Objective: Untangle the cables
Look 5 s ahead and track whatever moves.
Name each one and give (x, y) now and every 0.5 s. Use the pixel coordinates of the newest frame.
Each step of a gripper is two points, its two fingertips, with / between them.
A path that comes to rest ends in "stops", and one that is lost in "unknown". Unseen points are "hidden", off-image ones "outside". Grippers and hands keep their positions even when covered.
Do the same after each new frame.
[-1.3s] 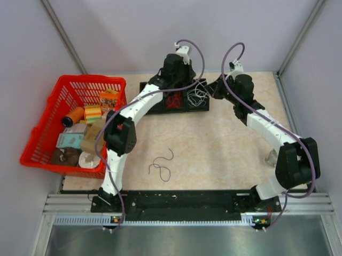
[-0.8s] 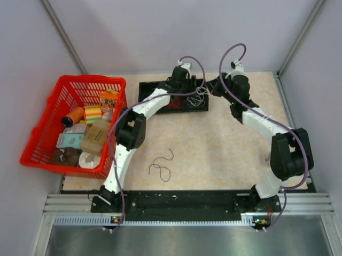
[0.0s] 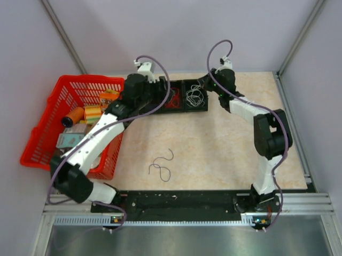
thin dark blue cable: (162, 165) (162, 165) (162, 165) (162, 165) (163, 165) (162, 166) (160, 140) (150, 72) (149, 70) (150, 80) (151, 91)
robot's left gripper: (160, 92)/(173, 92) (162, 145)/(178, 153) (150, 159)/(169, 163) (153, 167)/(166, 158) (154, 167)/(159, 161) (158, 163)/(158, 163) (158, 131)/(158, 131) (145, 75)/(145, 75) (144, 71)/(144, 71) (141, 77)/(141, 77) (141, 95)/(141, 95)
robot's right gripper: (198, 80)/(198, 80) (189, 91)/(191, 92) (196, 102)/(211, 104) (204, 118)/(219, 119) (205, 115)/(220, 116) (207, 113)/(222, 114) (213, 109)/(228, 111) (215, 107)/(231, 108) (216, 108)/(231, 109) (215, 108)/(231, 110) (215, 110)/(230, 112)

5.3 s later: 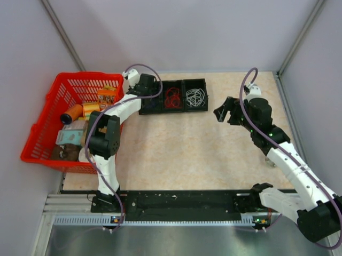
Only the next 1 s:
robot's left gripper: (141, 96)/(143, 95) (143, 92)/(152, 89) (139, 87)/(151, 88)
robot's right gripper: (215, 111)/(230, 112) (215, 111)/(229, 112) (220, 120)/(236, 120)

